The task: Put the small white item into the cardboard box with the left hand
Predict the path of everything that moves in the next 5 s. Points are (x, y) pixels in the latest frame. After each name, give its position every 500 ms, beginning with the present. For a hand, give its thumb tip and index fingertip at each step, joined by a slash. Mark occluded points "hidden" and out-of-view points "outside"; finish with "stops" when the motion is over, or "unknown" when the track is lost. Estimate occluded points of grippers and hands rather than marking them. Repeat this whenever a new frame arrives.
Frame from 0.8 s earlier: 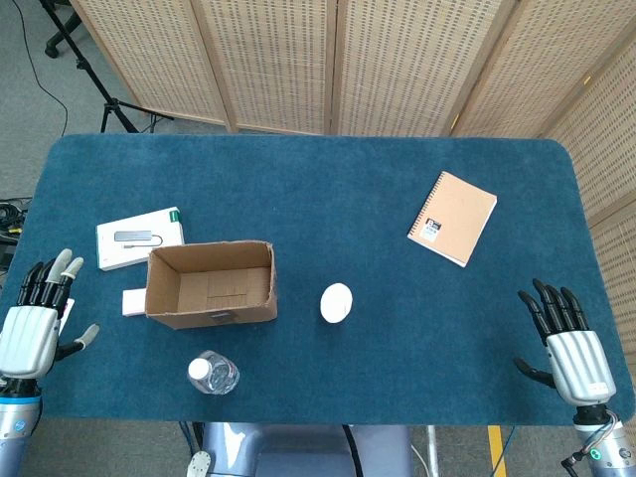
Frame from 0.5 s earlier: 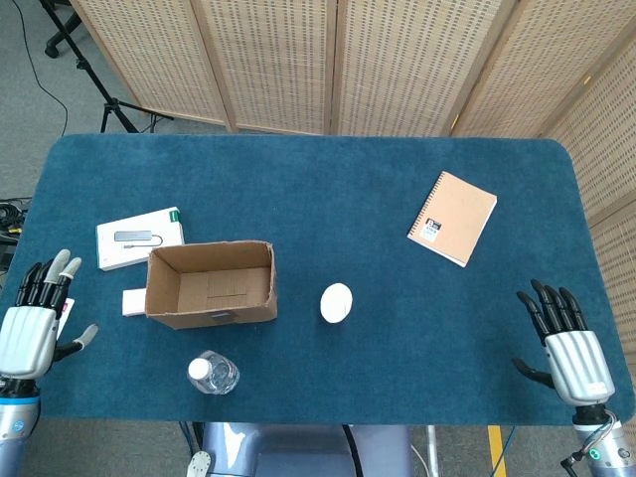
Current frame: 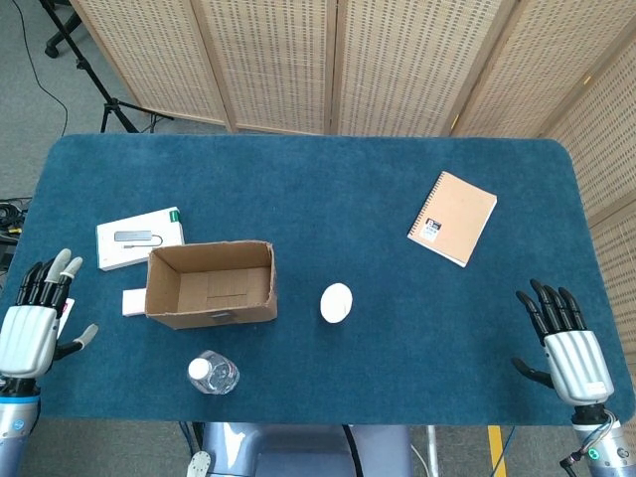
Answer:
small pink and white tissue pack: (138, 302) (138, 302) (138, 302) (138, 302) (138, 302) (138, 302) (138, 302) (138, 302) (141, 299) (126, 288) (127, 271)
left robot hand: (95, 327)/(79, 259) (95, 327)/(79, 259) (94, 319)/(89, 273) (95, 311)/(98, 282) (108, 308)/(112, 278) (121, 316)/(126, 282) (129, 318)/(134, 282) (137, 319)/(142, 280) (140, 315)/(145, 281) (125, 305)/(128, 272) (128, 288)/(129, 254)

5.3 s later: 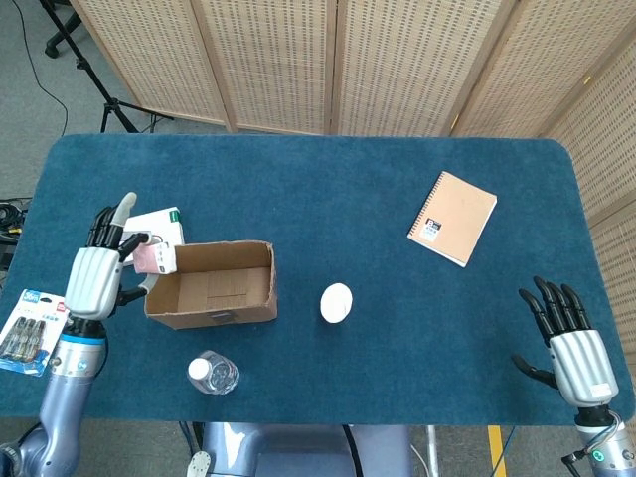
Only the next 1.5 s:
small pink and white tissue pack: (154, 258) (190, 260) (227, 282) (242, 290)
left robot hand: (155, 275)/(158, 241) (191, 275)/(193, 244) (195, 279)/(193, 224) (149, 297)/(135, 228)

